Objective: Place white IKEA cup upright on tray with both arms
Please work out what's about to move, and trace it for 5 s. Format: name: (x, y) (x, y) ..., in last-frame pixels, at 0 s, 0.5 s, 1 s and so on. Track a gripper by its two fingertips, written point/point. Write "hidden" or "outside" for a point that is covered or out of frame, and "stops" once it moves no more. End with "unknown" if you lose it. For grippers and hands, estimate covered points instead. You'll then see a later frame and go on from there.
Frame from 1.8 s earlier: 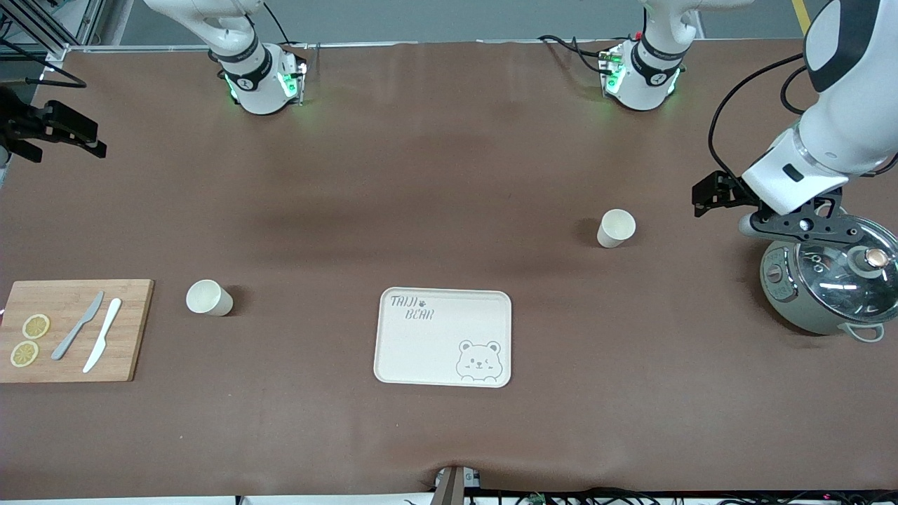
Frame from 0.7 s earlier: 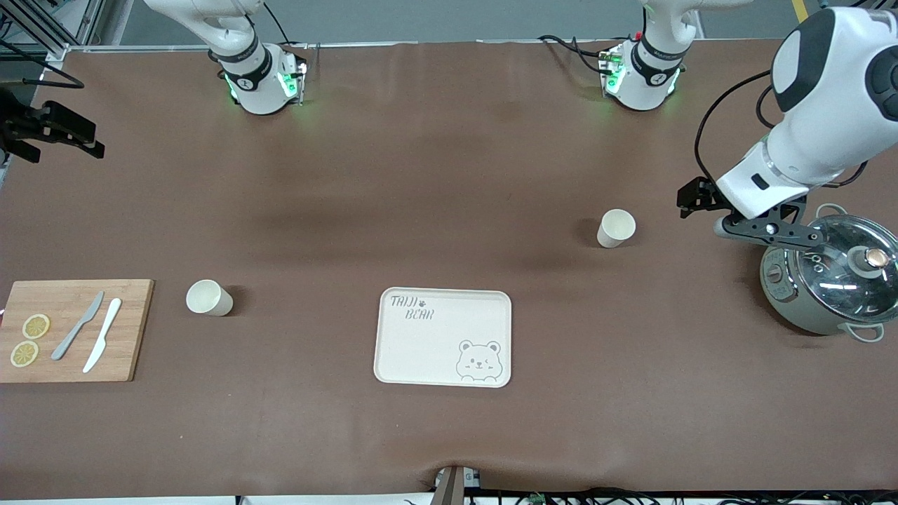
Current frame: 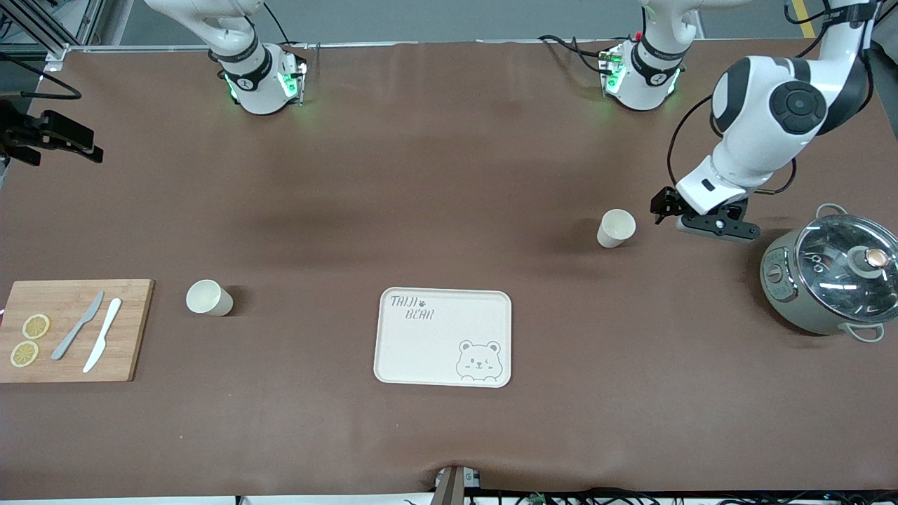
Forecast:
white cup: (616, 227) (616, 227) (616, 227) (616, 227) (616, 227) (616, 228) (617, 230) (617, 232) (613, 237) (592, 251) (564, 271)
robot's left gripper: (658, 218)/(702, 226) (646, 221)/(687, 229) (621, 228)/(659, 237) (612, 229)/(649, 238) (613, 225)/(649, 233) (616, 224)/(652, 231) (619, 226)/(647, 231) (631, 230)/(632, 230) (629, 238)/(630, 238) (607, 252)/(609, 252) (580, 275)/(582, 275)
robot's right gripper: (43, 161)/(100, 157) (56, 175)/(111, 172) (66, 193)/(118, 191) (94, 221)/(143, 218) (115, 247)/(161, 245) (142, 275)/(184, 274) (149, 287)/(188, 288) (155, 296)/(193, 297) (178, 298)/(198, 298) (191, 300)/(192, 300) (189, 304)/(190, 304)

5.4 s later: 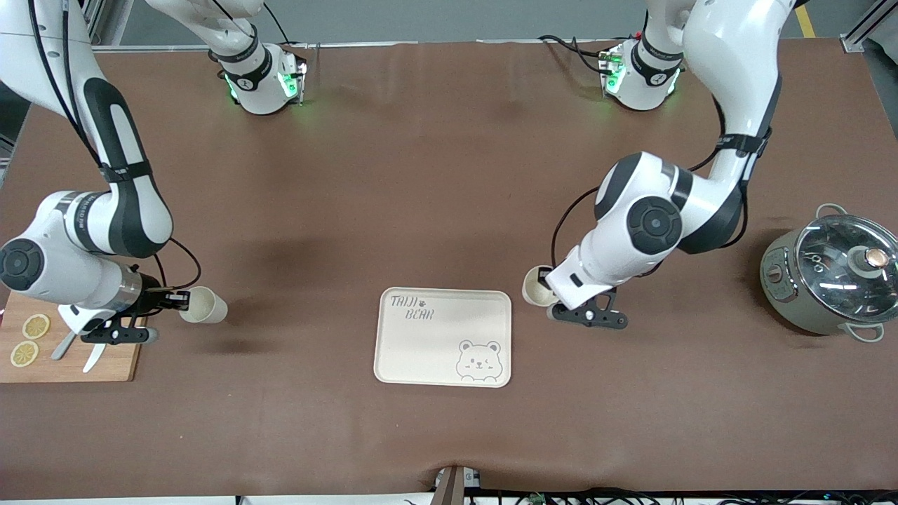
white cup: (540, 286) (510, 300) (490, 310) (485, 319) stops
white cup: (203, 306) (210, 313) (240, 320) (283, 324) (331, 327) (363, 320) (380, 316) (390, 315) stops
robot's left gripper: (555, 289)/(556, 290) (528, 304)/(529, 304) (505, 313)/(506, 313) (500, 325)/(501, 325) (499, 325)/(500, 325) (497, 322)/(498, 322) (495, 320)/(496, 321) (494, 321)/(495, 321) (483, 319)/(501, 320) (477, 323)/(516, 325) (488, 319)/(528, 320)
robot's right gripper: (184, 307)/(185, 307) (187, 313)/(188, 313) (224, 317)/(225, 318) (264, 319)/(265, 319) (317, 319)/(318, 319) (355, 311)/(355, 312) (372, 306)/(373, 307) (378, 305)/(379, 306) (379, 305)/(387, 312) (344, 292)/(374, 318) (268, 281)/(305, 307)

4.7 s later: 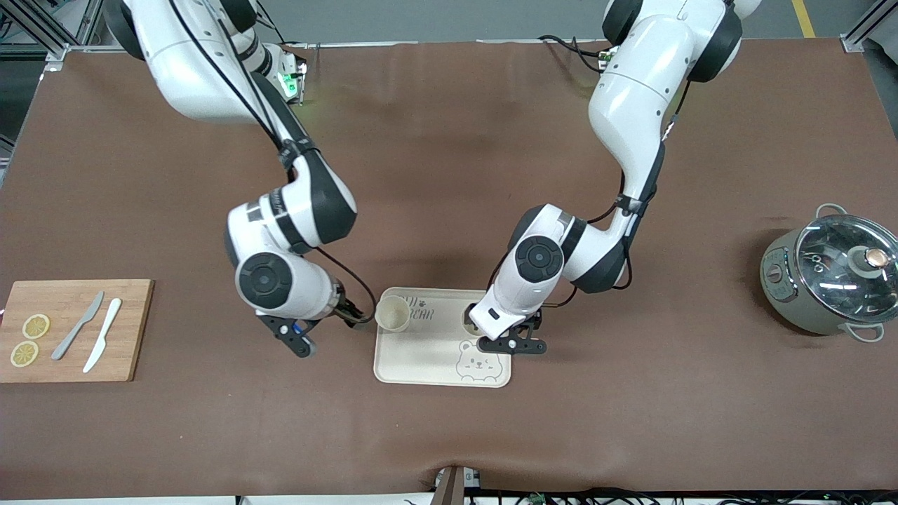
robot's left gripper: (478, 323)/(517, 325) (498, 317)/(540, 318) (588, 317)/(637, 322) (679, 314)/(731, 322) (719, 275)/(773, 281) (731, 248)/(785, 252) (718, 223)/(772, 229) (711, 202)/(765, 209) (705, 194)/(758, 201) stops
robot's right gripper: (329, 287)/(360, 315) (230, 274)/(270, 298) (147, 237)/(198, 246) (74, 183)/(133, 184) (46, 149)/(109, 147) (45, 159)/(109, 156) stops

